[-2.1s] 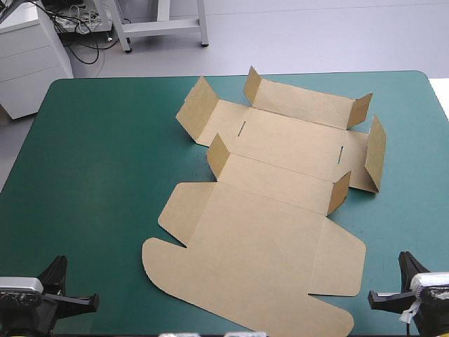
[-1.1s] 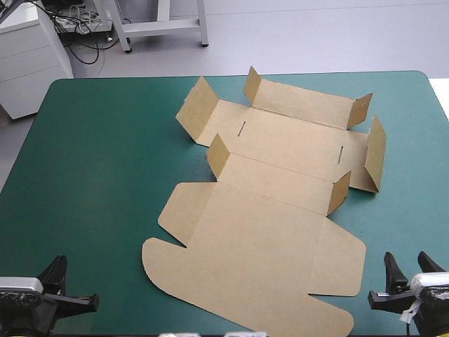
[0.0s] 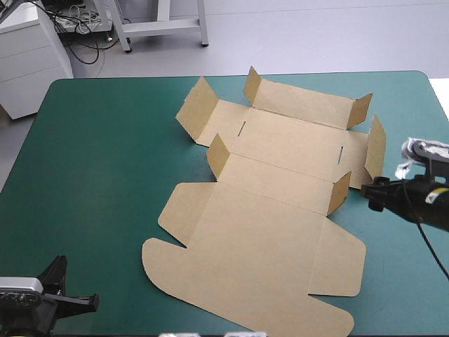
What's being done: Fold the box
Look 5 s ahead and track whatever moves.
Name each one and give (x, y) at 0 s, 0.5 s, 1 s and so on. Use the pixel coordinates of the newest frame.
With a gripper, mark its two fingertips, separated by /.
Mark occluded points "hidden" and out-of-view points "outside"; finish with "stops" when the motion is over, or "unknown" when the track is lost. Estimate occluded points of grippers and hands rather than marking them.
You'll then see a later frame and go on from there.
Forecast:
brown cardboard box: (270, 205) (270, 205) (270, 205) (270, 204) (266, 207) (251, 214) (237, 218) stops
left gripper: (59, 256)/(65, 256) (59, 256)/(65, 256) (59, 256)/(65, 256) (59, 256)/(65, 256) (59, 256)/(65, 256) (59, 256)/(65, 256) (59, 256)/(65, 256) (59, 256)/(65, 256) (60, 256)/(65, 256) (50, 256)/(82, 256) (55, 242)/(91, 244)
right gripper: (373, 207)/(410, 204) (341, 183)/(376, 191) (331, 187)/(356, 197) (335, 188)/(345, 192) (322, 168)/(325, 168) (280, 143)/(282, 141) (250, 146)/(251, 142) (240, 145)/(243, 138) (237, 142)/(247, 129) (275, 147)/(298, 138) (302, 179)/(330, 171)

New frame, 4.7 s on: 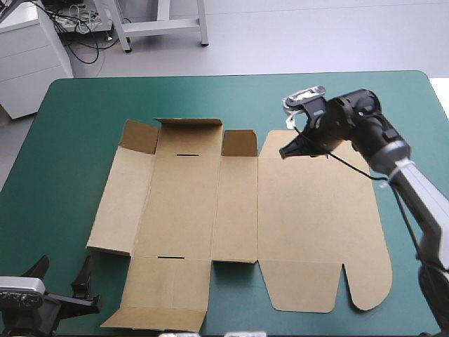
brown cardboard box: (236, 220) (236, 220) (236, 220) (236, 220) (236, 220) (236, 220) (238, 220) (235, 221) (222, 216) (229, 222) (235, 222)
left gripper: (46, 256)/(90, 256) (60, 236)/(92, 238) (74, 216)/(94, 219) (86, 201)/(97, 205) (88, 203)/(106, 205) (96, 208)/(119, 208) (113, 214)/(129, 213) (119, 216)/(124, 217) (113, 187)/(117, 190) (149, 156)/(152, 160) (186, 145)/(187, 150)
right gripper: (291, 150)/(318, 143) (307, 194)/(336, 186) (323, 237)/(354, 230) (340, 271)/(372, 265) (359, 274)/(390, 268) (372, 280)/(401, 275) (376, 284)/(395, 282) (379, 284)/(385, 282) (379, 285)/(385, 282) (379, 288)/(385, 285) (379, 289)/(385, 286)

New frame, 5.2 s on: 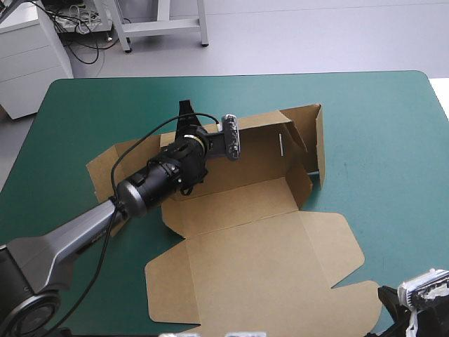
brown cardboard box: (237, 222) (246, 228) (246, 229) (246, 229) (246, 229) (246, 229) (247, 229) (247, 230) (245, 231) stops
left gripper: (199, 143)/(199, 147) (212, 147)/(212, 151) (213, 148)/(213, 152) stops
right gripper: (379, 289)/(385, 286) (379, 287)/(385, 285) (378, 287)/(385, 284) (378, 279)/(403, 284) (370, 227)/(401, 226) (358, 180)/(391, 178) (346, 140)/(378, 139) (336, 126)/(366, 126) (342, 153)/(354, 154) (325, 182)/(328, 186) (312, 185)/(315, 190)

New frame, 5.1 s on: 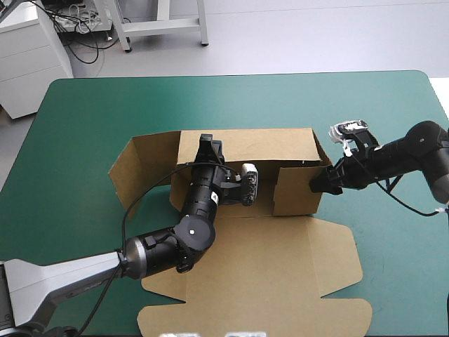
brown cardboard box: (242, 231) (241, 231) (239, 231) (232, 230) (238, 234) (248, 228) (250, 220) (249, 218) (248, 214) (247, 209) (245, 204)
left gripper: (215, 150)/(215, 154) (214, 150)/(214, 154) (213, 149)/(213, 153) (208, 144)/(208, 152) (217, 139)/(215, 165) (226, 138)/(222, 177) (230, 157)/(225, 194) (181, 124)/(177, 156) (137, 120)/(134, 143) (103, 139)/(103, 153) (69, 158)/(71, 162)
right gripper: (310, 185)/(314, 190) (298, 183)/(308, 185) (289, 180)/(304, 179) (295, 172)/(307, 171) (294, 171)/(301, 170) (293, 161)/(299, 159) (298, 149)/(304, 146) (300, 146)/(305, 144) (300, 143)/(306, 141) (302, 139)/(307, 137) (303, 134)/(309, 133)

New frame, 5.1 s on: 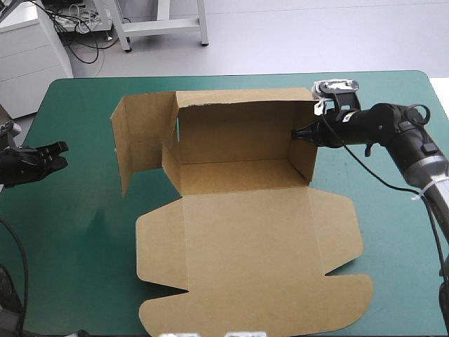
brown cardboard box: (245, 204) (252, 218) (258, 230) (260, 229) (261, 229) (261, 229) (261, 229) (261, 229) (263, 210) (257, 190) (238, 178)
left gripper: (65, 161)/(67, 164) (64, 159)/(66, 162) (63, 158)/(65, 161) (63, 158)/(65, 161) (63, 158)/(65, 161) (63, 158)/(65, 161) (64, 157)/(66, 160) (64, 157)/(66, 160) (63, 158)/(66, 160) (69, 159)/(71, 162) (83, 162)/(85, 165)
right gripper: (303, 133)/(309, 133) (307, 149)/(313, 148) (309, 161)/(317, 160) (298, 152)/(318, 151) (290, 140)/(321, 139) (289, 134)/(327, 131) (290, 153)/(327, 148) (290, 164)/(319, 160) (314, 145)/(329, 143) (332, 126)/(339, 126) (330, 119)/(337, 119)

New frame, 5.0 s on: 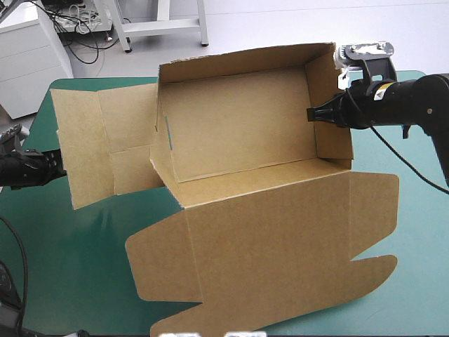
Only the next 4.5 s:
brown cardboard box: (238, 178) (240, 181) (243, 184) (258, 189) (268, 190) (267, 191) (264, 194) (255, 203) (257, 204) (266, 205)
left gripper: (83, 162)/(85, 165) (106, 158)/(108, 161) (130, 153)/(130, 157) (163, 145)/(164, 149) (168, 133)/(169, 138) (177, 134)/(178, 140) (182, 135)/(183, 142) (179, 137)/(179, 143) (192, 141)/(192, 147) (201, 141)/(201, 147)
right gripper: (330, 119)/(337, 119) (324, 118)/(331, 119) (318, 117)/(325, 118) (319, 117)/(326, 118) (322, 118)/(329, 119) (320, 119)/(328, 120) (316, 122)/(324, 123) (303, 128)/(310, 128) (300, 130)/(307, 130) (306, 129)/(313, 129)

